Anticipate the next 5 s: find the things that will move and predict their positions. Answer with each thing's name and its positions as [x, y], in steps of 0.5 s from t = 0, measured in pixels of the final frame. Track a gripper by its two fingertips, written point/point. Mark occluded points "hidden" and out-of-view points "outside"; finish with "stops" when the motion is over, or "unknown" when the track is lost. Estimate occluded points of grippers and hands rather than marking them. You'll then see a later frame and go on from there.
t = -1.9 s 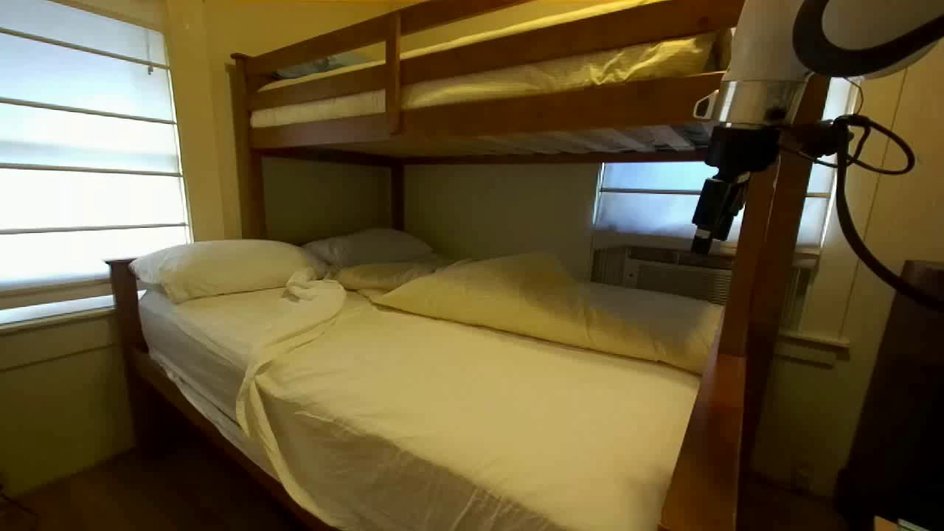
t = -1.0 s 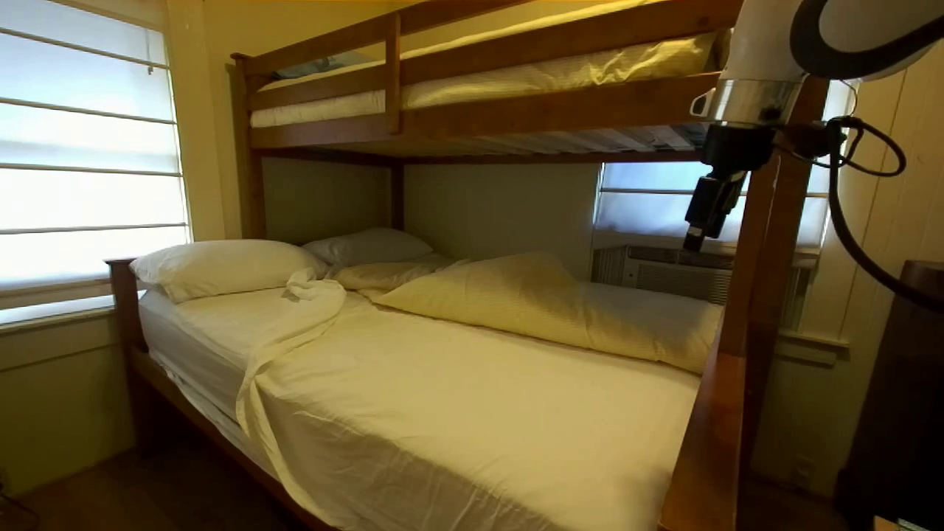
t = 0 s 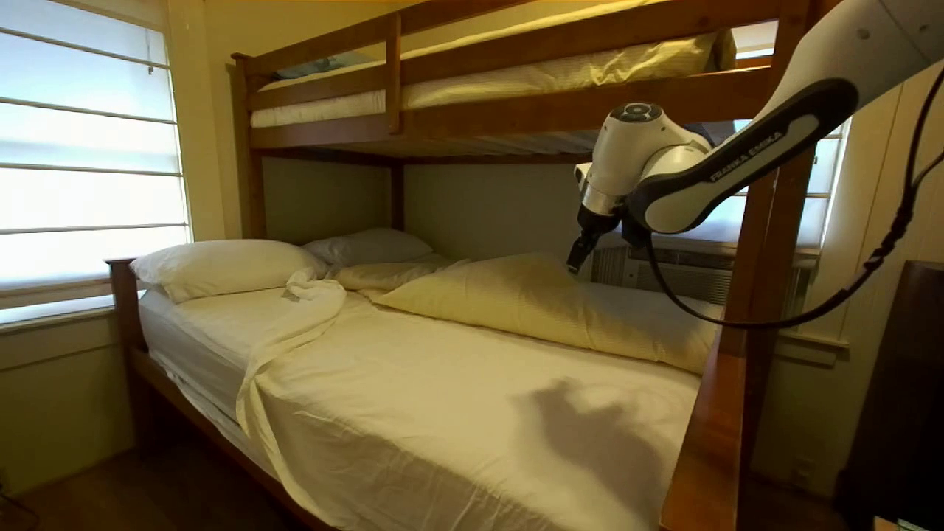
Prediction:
gripper: [590, 247]/[573, 271] [583, 252]/[565, 274] [579, 254]/[560, 277] [566, 276]/[548, 297] [572, 290]/[554, 309] [578, 288]/[557, 305] [589, 290]/[564, 297] [592, 307]/[567, 305] [582, 324]/[571, 321] [576, 322]/[575, 322] [540, 320]/[539, 320]

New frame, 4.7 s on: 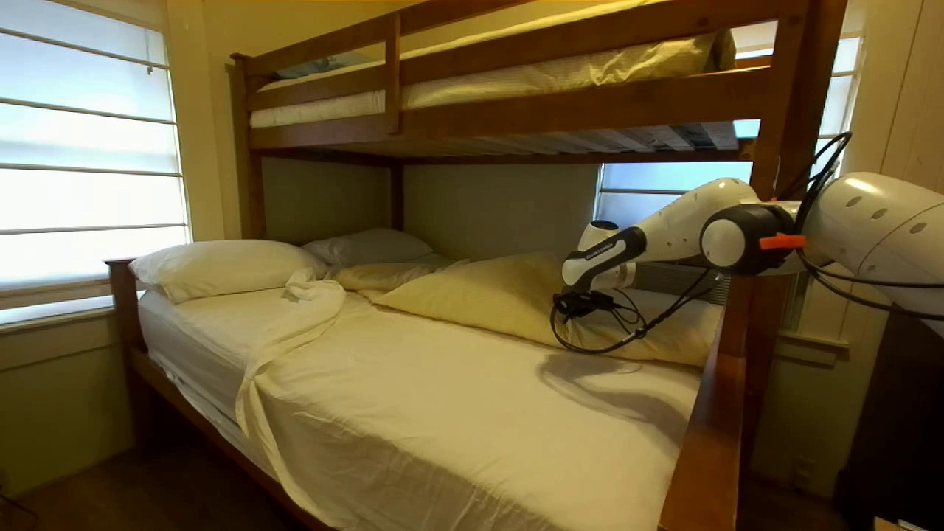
gripper: [568, 322]/[567, 322] [536, 319]/[535, 318] [541, 326]/[540, 326] [557, 356]/[555, 355] [556, 334]/[538, 327] [577, 291]/[548, 288] [578, 287]/[550, 285] [600, 280]/[571, 278] [608, 300]/[584, 299] [603, 327]/[595, 327] [584, 325]/[583, 325]

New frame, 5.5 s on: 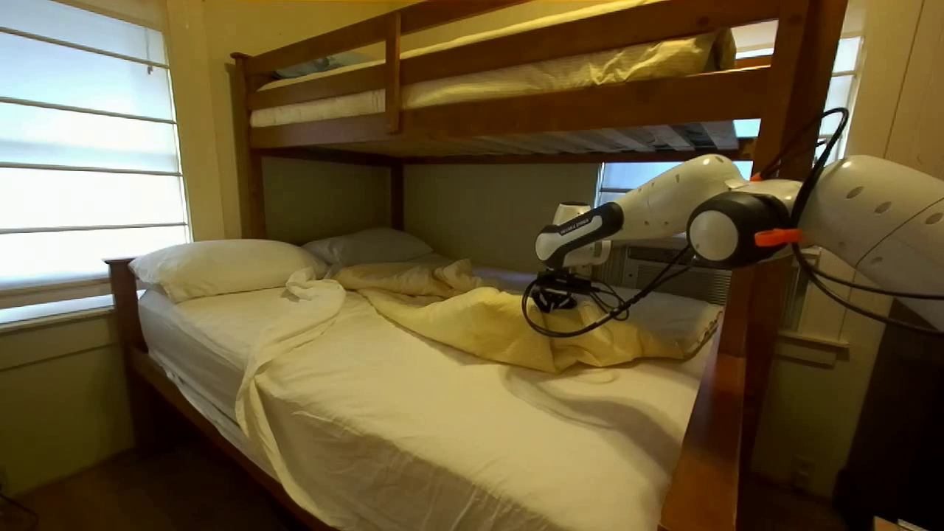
gripper: [550, 323]/[549, 323] [577, 332]/[575, 332] [599, 345]/[598, 345] [580, 353]/[578, 353] [583, 371]/[582, 371] [594, 377]/[578, 374] [611, 327]/[576, 326] [616, 309]/[580, 307] [601, 336]/[570, 335] [595, 342]/[566, 343] [605, 338]/[575, 338]

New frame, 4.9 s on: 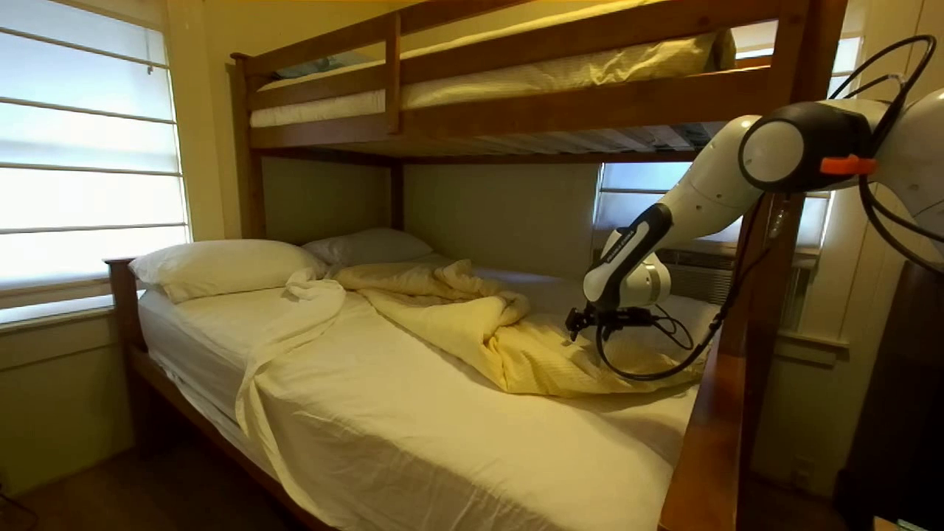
yellow comforter: [529, 330] [529, 330] [529, 330] [530, 330] [531, 332] [531, 334] [531, 335] [529, 334] [529, 338] [532, 347] [539, 357]
gripper: [604, 339]/[574, 339] [598, 347]/[572, 342] [581, 351]/[570, 347] [563, 348]/[562, 347] [556, 345]/[555, 344] [562, 344]/[561, 343] [488, 330]/[488, 330] [472, 308]/[472, 307] [469, 334]/[468, 333] [510, 427]/[510, 426] [546, 484]/[546, 483]

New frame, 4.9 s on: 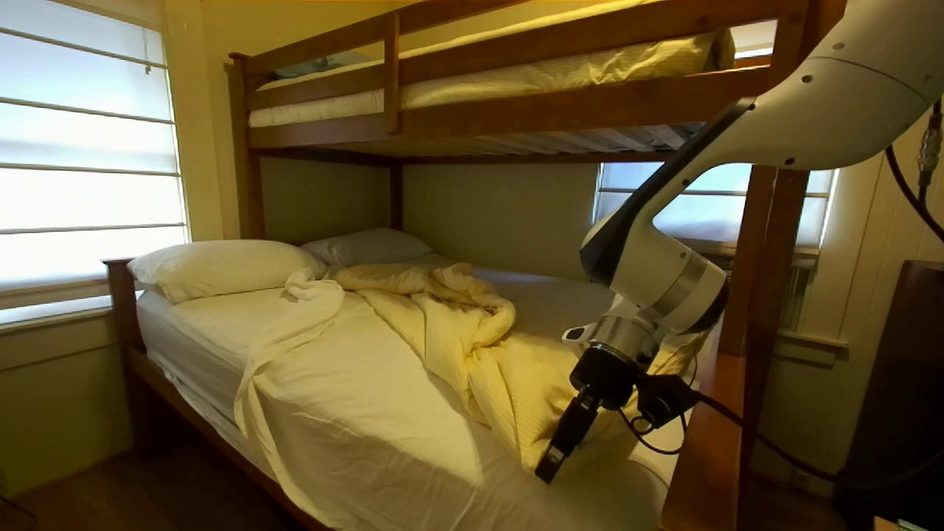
yellow comforter: [538, 357] [541, 357] [539, 348] [535, 342] stops
gripper: [545, 481]/[545, 481] [556, 469]/[559, 468] [585, 400]/[585, 405] [606, 351]/[605, 369] [596, 357]/[601, 389] [593, 317]/[599, 358] [580, 288]/[578, 334] [593, 280]/[597, 328] [587, 299]/[589, 328] [585, 310]/[586, 321] [578, 292]/[582, 328]

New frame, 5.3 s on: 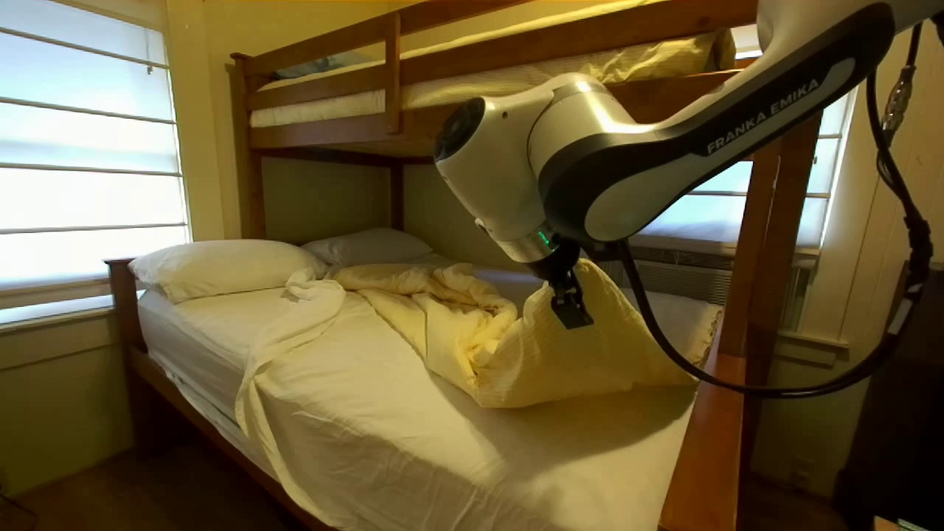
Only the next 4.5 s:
yellow comforter: [537, 332] [550, 302] [555, 300] [553, 308] [548, 330] [546, 355] [550, 368] stops
gripper: [580, 271]/[585, 318] [612, 174]/[620, 225] [658, 210]/[682, 260] [668, 183]/[702, 227] [660, 253]/[689, 303] [608, 344]/[626, 397] [562, 378]/[558, 425] [545, 308]/[525, 335] [544, 314]/[522, 341] [554, 310]/[524, 323]

